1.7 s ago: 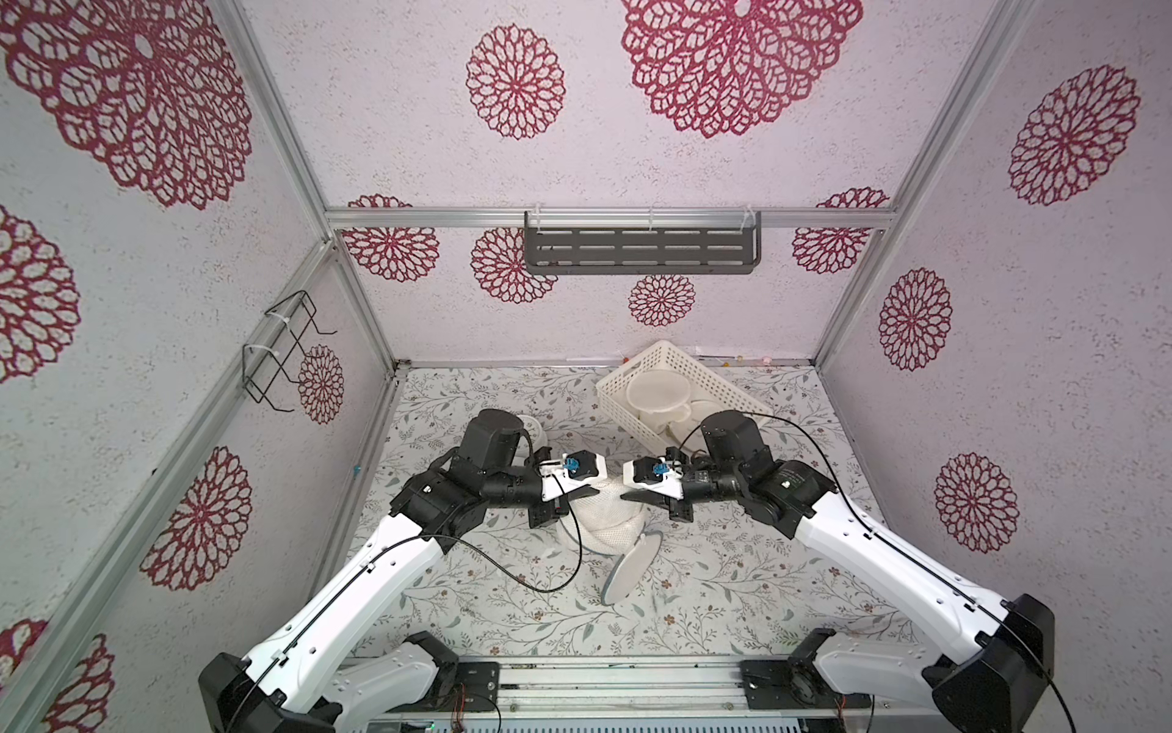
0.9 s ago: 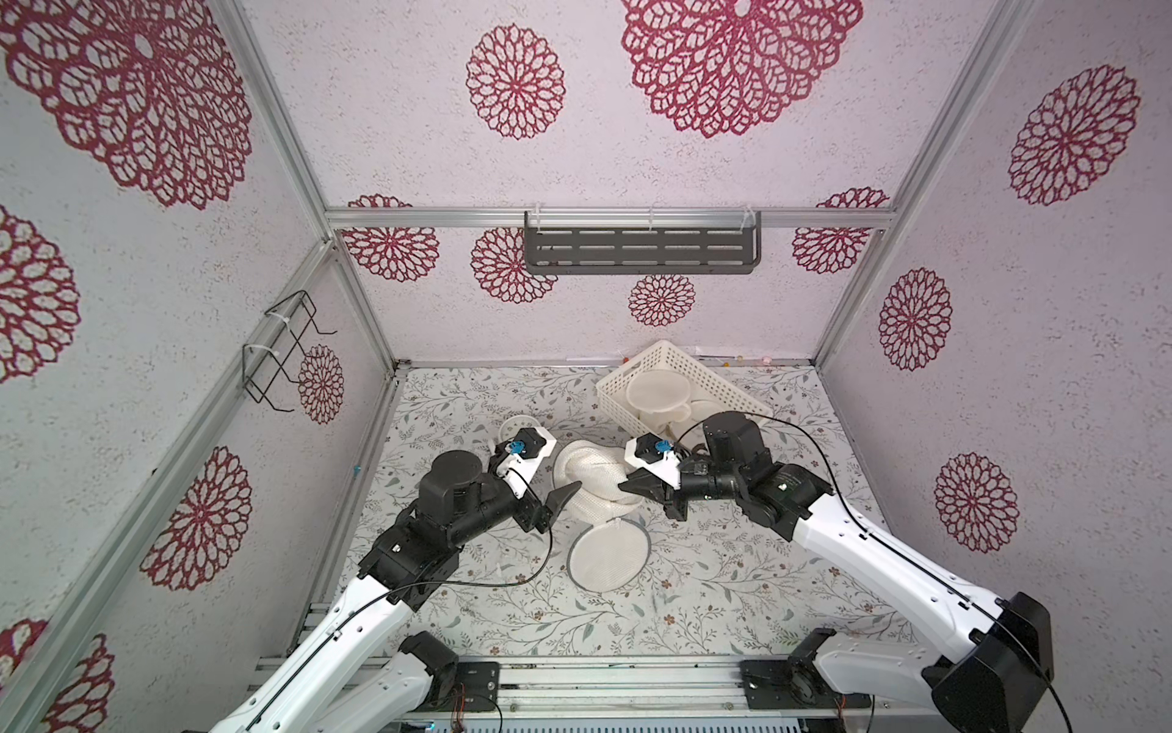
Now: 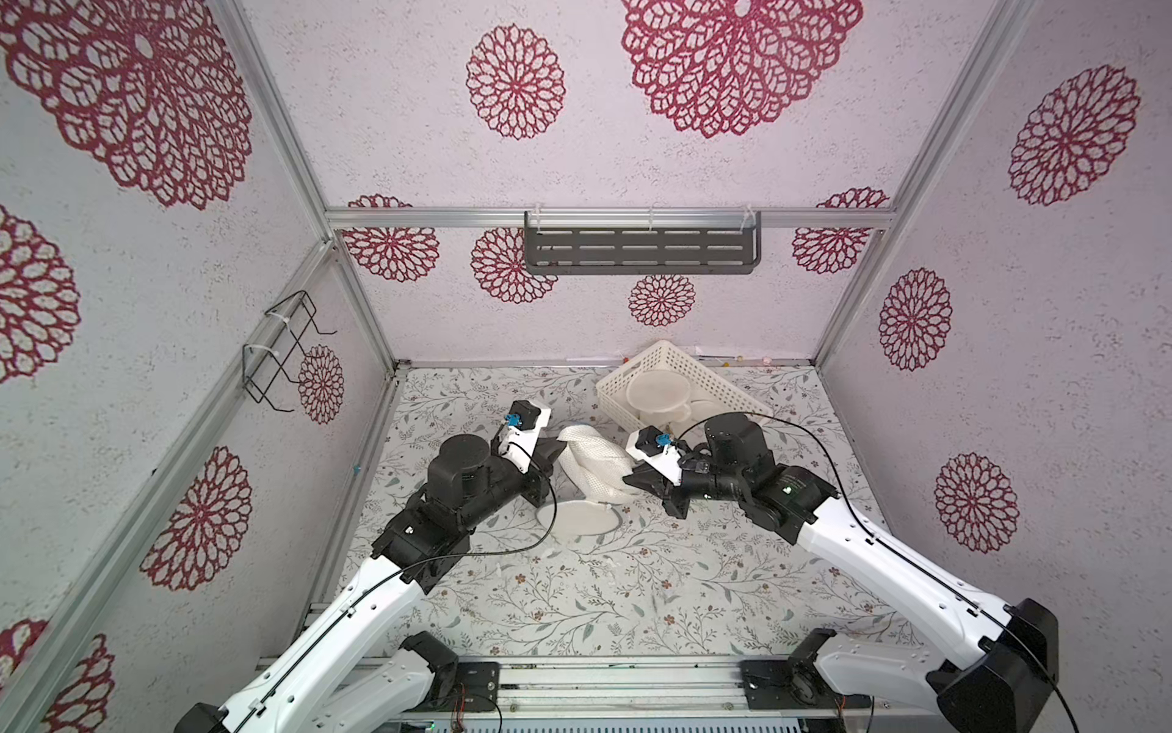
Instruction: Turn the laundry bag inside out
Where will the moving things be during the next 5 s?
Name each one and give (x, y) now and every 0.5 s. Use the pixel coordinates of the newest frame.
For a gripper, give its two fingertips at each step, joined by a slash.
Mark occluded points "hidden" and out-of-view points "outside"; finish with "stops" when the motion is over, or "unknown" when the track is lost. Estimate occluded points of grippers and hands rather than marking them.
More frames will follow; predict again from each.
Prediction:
white mesh laundry bag: (593, 478) (594, 474) (595, 470) (596, 464) (601, 445) (595, 445) (598, 438) (607, 425) (611, 437) (623, 425) (630, 420)
robot's left gripper: (562, 442)/(563, 442) (554, 402)/(556, 402) (545, 446)/(547, 447) (515, 421)/(555, 429) (549, 454)/(578, 454) (567, 445)/(570, 445) (559, 440)/(560, 440) (565, 421)/(566, 421) (566, 438)/(567, 438) (582, 416)/(586, 417) (602, 422)/(605, 423)
robot's right gripper: (625, 481)/(625, 479) (602, 495)/(602, 492) (635, 474)/(636, 472) (632, 459)/(633, 457) (630, 445)/(632, 444) (628, 445)/(629, 444) (639, 410)/(640, 409) (642, 390)/(643, 390) (647, 384)/(648, 385) (654, 382)/(653, 383) (664, 388)/(663, 389)

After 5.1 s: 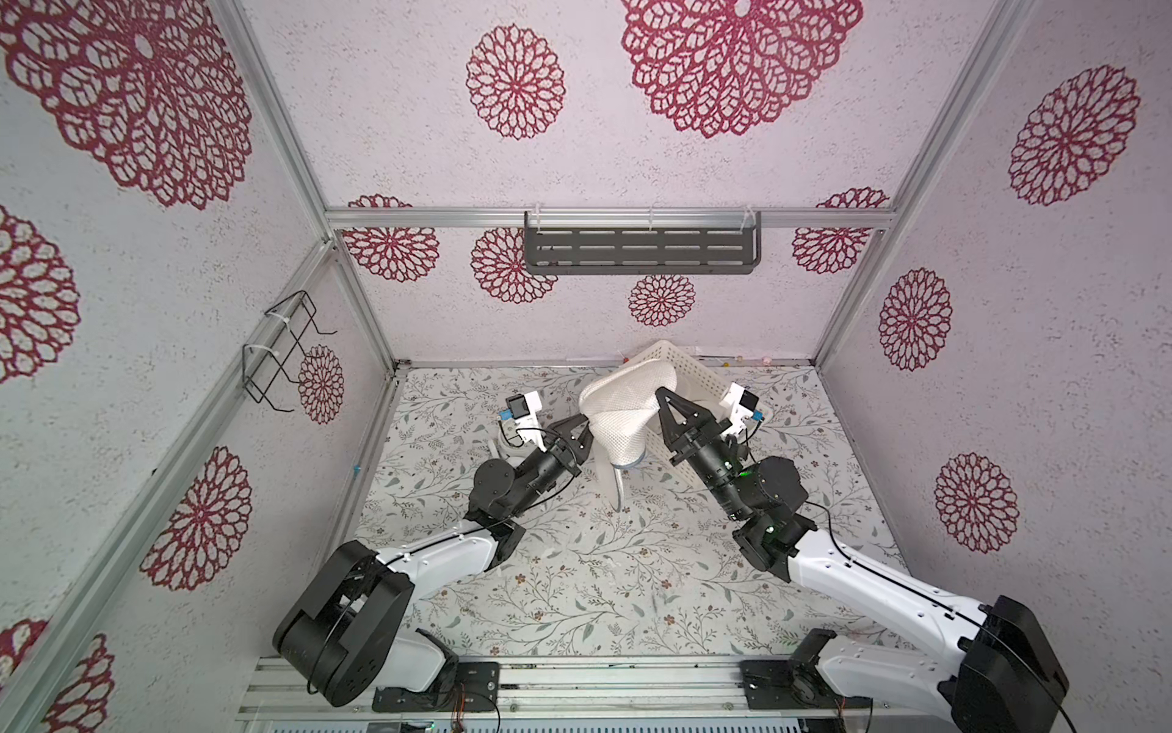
white mesh laundry bag: (624, 418) (624, 420) (624, 422) (622, 421) (616, 417) (608, 420) (600, 423) (594, 428) (597, 443) (601, 458) (604, 437)
robot's left gripper: (597, 413)/(600, 414) (571, 401)/(593, 406) (546, 418)/(580, 438) (569, 399)/(595, 436) (557, 401)/(581, 436) (554, 402)/(577, 435) (555, 401)/(575, 431) (557, 413)/(558, 414) (557, 414)/(558, 416) (558, 420)/(559, 421) (556, 408)/(558, 409)
robot's right gripper: (658, 390)/(658, 392) (675, 394)/(674, 395) (681, 376)/(680, 377) (644, 380)/(644, 381) (642, 372)/(642, 374) (627, 378)/(627, 380) (624, 379)/(624, 380) (621, 384)/(621, 387) (636, 404)/(658, 406) (612, 437)/(618, 433) (635, 464)/(636, 463)

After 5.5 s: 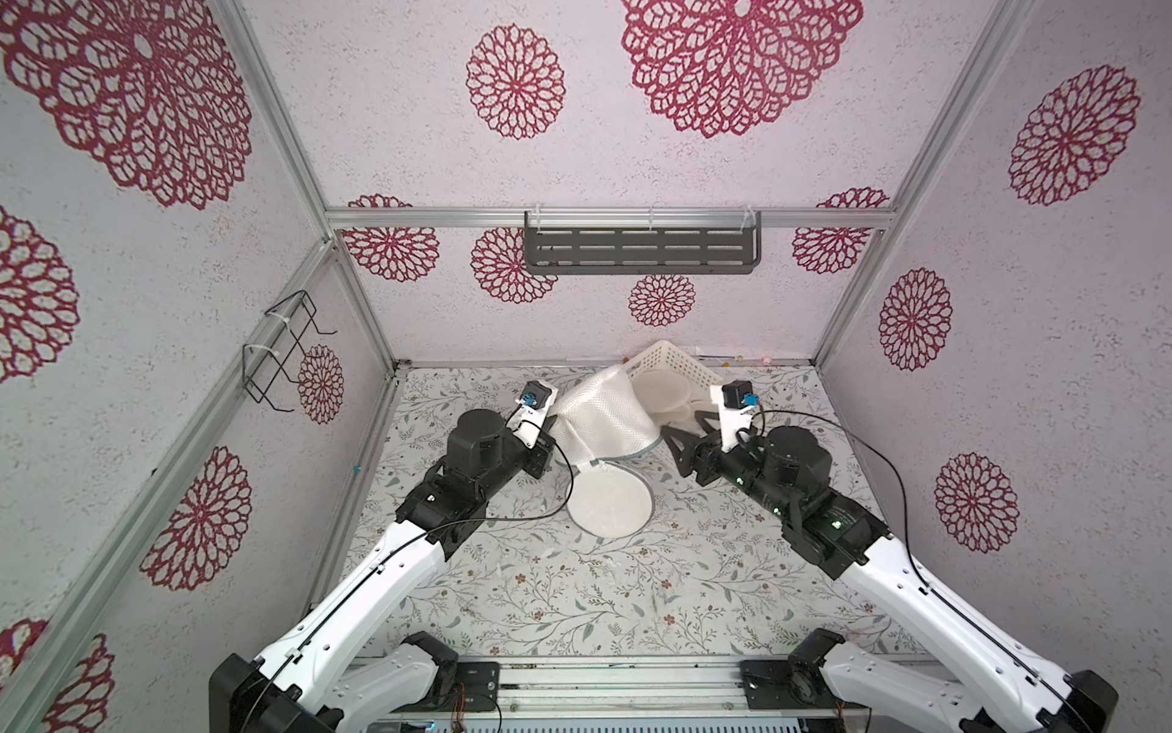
white mesh laundry bag: (606, 440) (603, 478) (608, 469) (610, 460) (601, 453) (624, 469) (623, 461) (622, 452) (621, 443) (618, 438) (616, 432)
robot's left gripper: (552, 416)/(553, 417) (565, 437)/(566, 439) (569, 437)/(574, 448) (518, 402)/(559, 438) (553, 423)/(588, 461) (542, 442)/(573, 491) (570, 446)/(590, 500) (538, 436)/(562, 474) (556, 432)/(566, 446) (564, 453)/(566, 456) (555, 437)/(577, 477)
robot's right gripper: (660, 432)/(691, 417) (654, 446)/(676, 410) (633, 450)/(633, 449) (644, 419)/(646, 417) (642, 419)/(644, 418) (664, 440)/(665, 439) (657, 422)/(657, 421) (660, 415)/(661, 414) (663, 411)/(663, 410) (683, 393)/(684, 393) (673, 393)/(674, 392)

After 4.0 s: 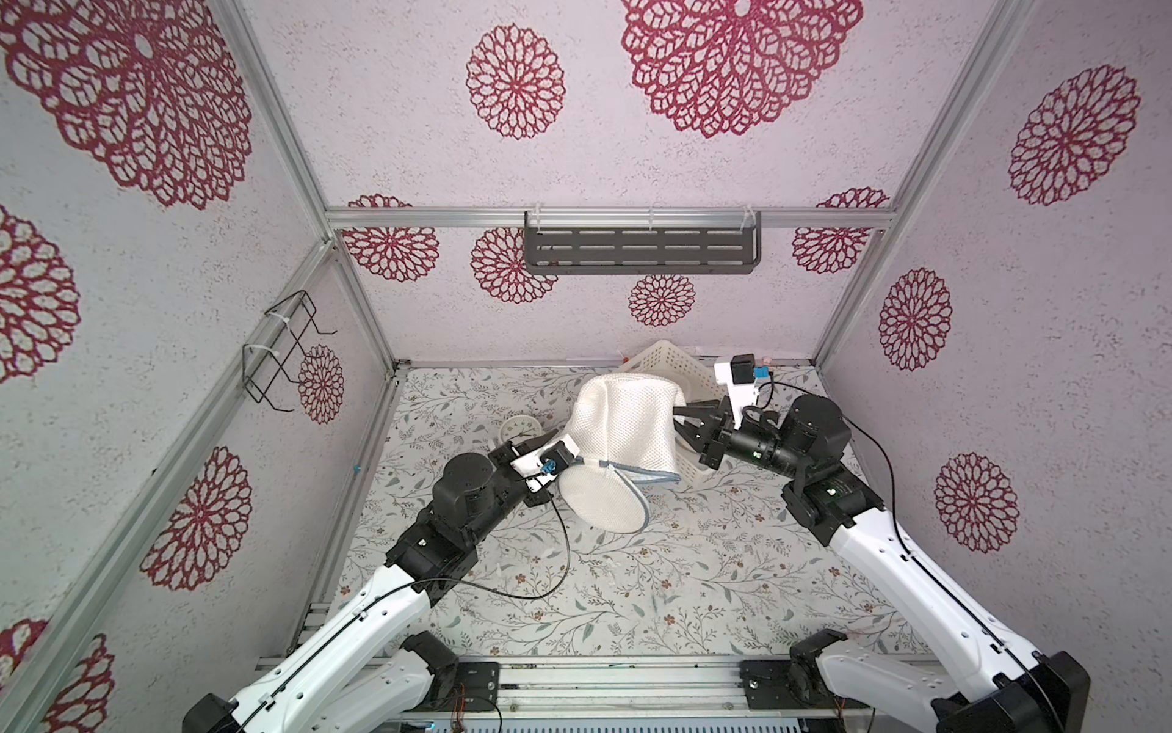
white mesh laundry bag: (621, 443) (618, 438) (616, 432) (613, 425) (615, 421) (618, 422) (586, 428) (554, 431) (570, 443) (580, 447) (584, 446)
robot's left gripper: (555, 432)/(566, 446) (564, 453)/(566, 456) (555, 437)/(577, 477) (585, 431)/(599, 469) (579, 440)/(580, 443) (584, 445)/(586, 448) (555, 439)/(558, 441) (542, 456)/(544, 458) (562, 469)/(564, 472) (567, 467)/(569, 469) (573, 474)/(575, 477)
robot's right gripper: (662, 411)/(663, 410) (683, 393)/(684, 393) (673, 393)/(674, 392) (650, 402)/(651, 401) (651, 403)/(652, 402) (648, 427)/(661, 426) (692, 428)/(717, 434) (602, 485)/(610, 481) (583, 450)/(590, 447) (580, 500)/(596, 474) (585, 475)/(596, 459)

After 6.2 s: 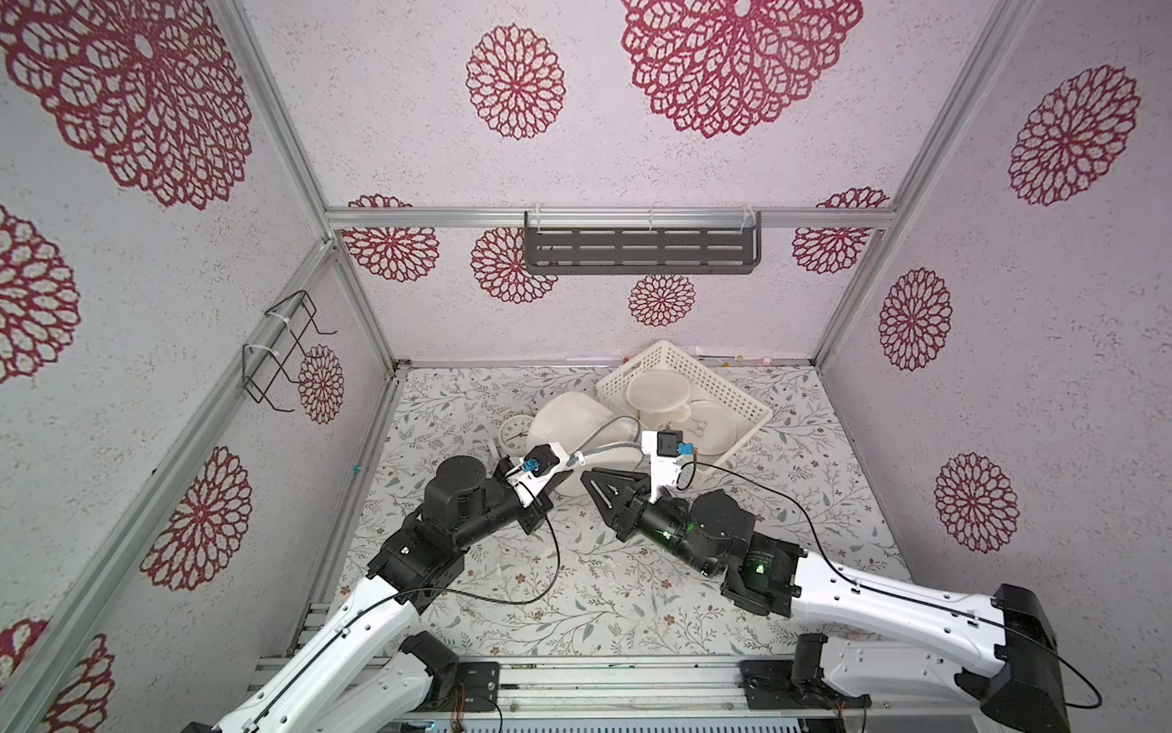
white mesh laundry bag: (582, 436) (582, 435) (582, 435) (582, 436) (580, 444) (579, 452) (584, 489) (627, 504) (621, 508) (600, 515) (603, 513)
robot's left gripper: (567, 468)/(569, 471) (569, 467)/(571, 470) (569, 467)/(571, 469) (568, 467)/(570, 470) (566, 468)/(569, 471) (557, 475)/(558, 478) (557, 487)/(578, 517) (538, 493)/(563, 525) (573, 489)/(594, 521) (585, 505)/(591, 515) (587, 507)/(587, 509)
robot's right gripper: (583, 475)/(592, 472) (576, 469)/(583, 467) (574, 463)/(579, 462) (576, 461)/(579, 460) (579, 461)/(580, 461) (624, 459)/(625, 459) (626, 476)/(626, 476) (625, 480)/(626, 479) (618, 496)/(619, 495) (599, 504)/(600, 503) (612, 501)/(613, 501)

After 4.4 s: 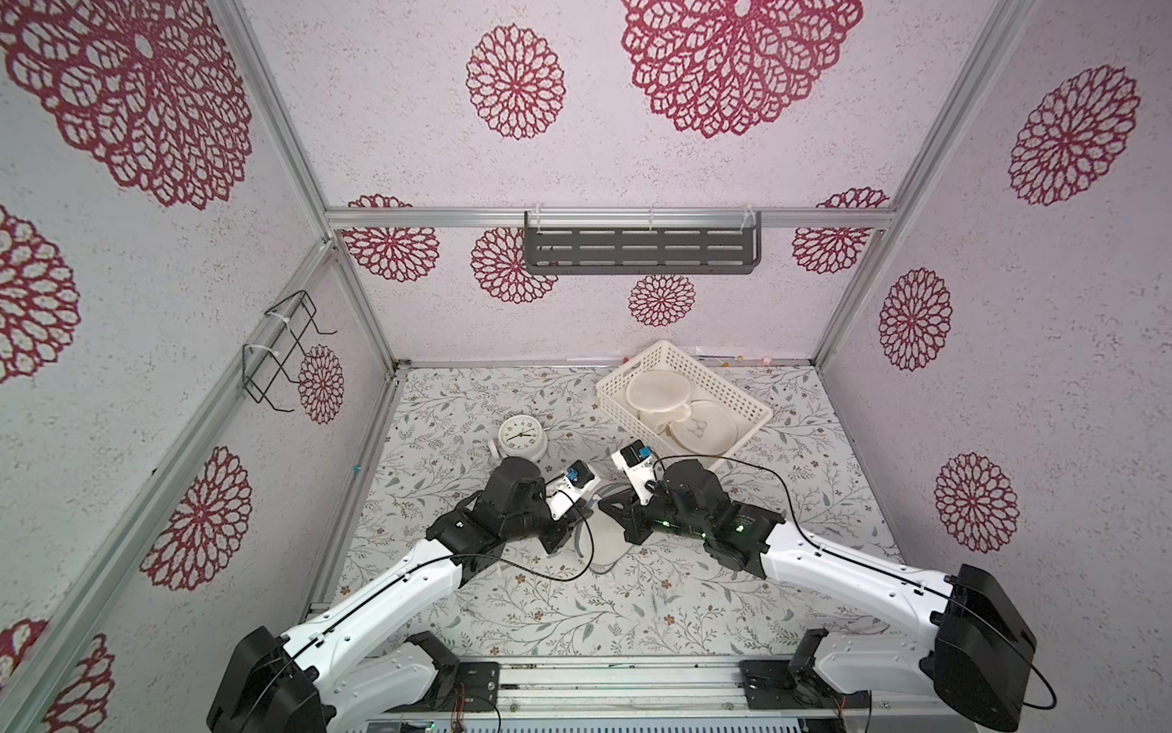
robot's left gripper: (584, 505)/(591, 515) (587, 509)/(588, 510) (580, 504)/(580, 505) (572, 488)/(589, 515) (577, 495)/(590, 516) (588, 509)/(589, 511) (584, 498)/(586, 500) (568, 483)/(591, 511) (585, 490)/(602, 518) (593, 496)/(604, 514) (600, 498)/(601, 499)
robot's right gripper: (600, 505)/(601, 504) (604, 504)/(605, 504) (652, 508)/(653, 508) (630, 498)/(630, 497) (609, 514)/(609, 513) (610, 507)/(610, 506) (658, 513)/(659, 514) (642, 492)/(643, 492) (613, 508)/(614, 507) (610, 502)/(611, 501) (624, 491)/(625, 490)

